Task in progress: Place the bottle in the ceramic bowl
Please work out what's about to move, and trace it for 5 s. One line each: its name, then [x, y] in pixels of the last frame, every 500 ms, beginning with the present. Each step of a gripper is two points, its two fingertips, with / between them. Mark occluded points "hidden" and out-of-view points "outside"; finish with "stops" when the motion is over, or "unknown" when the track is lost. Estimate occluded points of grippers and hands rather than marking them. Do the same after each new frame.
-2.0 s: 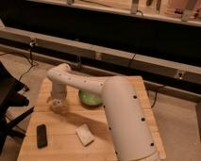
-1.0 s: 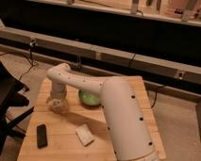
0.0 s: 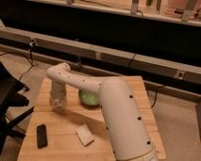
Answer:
small clear plastic bottle: [58, 106] [57, 105] [57, 103] [57, 100] [59, 95] [62, 90] [64, 88] [66, 87] [68, 87] [70, 86] [71, 86]
robot's right gripper: [66, 109]/[52, 106] [62, 108]/[55, 107] [59, 107]/[57, 106] [59, 103]/[58, 103] [61, 99]/[59, 98] [64, 94]/[62, 94] [66, 92]/[64, 92] [68, 91]/[67, 90] [69, 91]/[68, 90] [71, 90]/[70, 90] [72, 90]/[71, 89]

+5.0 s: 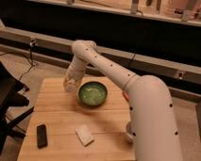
small clear plastic bottle: [71, 86] [72, 86] [74, 86] [75, 86] [77, 86] [78, 86] [79, 86] [81, 86] [82, 86] [84, 86] [85, 86]
robot's right gripper: [72, 90]/[71, 89] [74, 90]/[73, 89] [75, 90]/[74, 89] [76, 90]/[75, 89] [78, 89]/[77, 89] [79, 89]/[78, 89] [81, 89]/[79, 89] [82, 89]/[81, 88] [83, 89]/[82, 88] [85, 89]/[84, 88] [87, 90]/[84, 88]

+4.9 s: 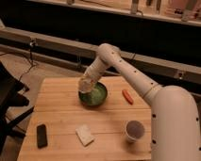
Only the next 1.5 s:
robot's right gripper: [86, 89]/[84, 88] [89, 91]/[84, 87] [93, 93]/[82, 84] [96, 95]/[82, 82]

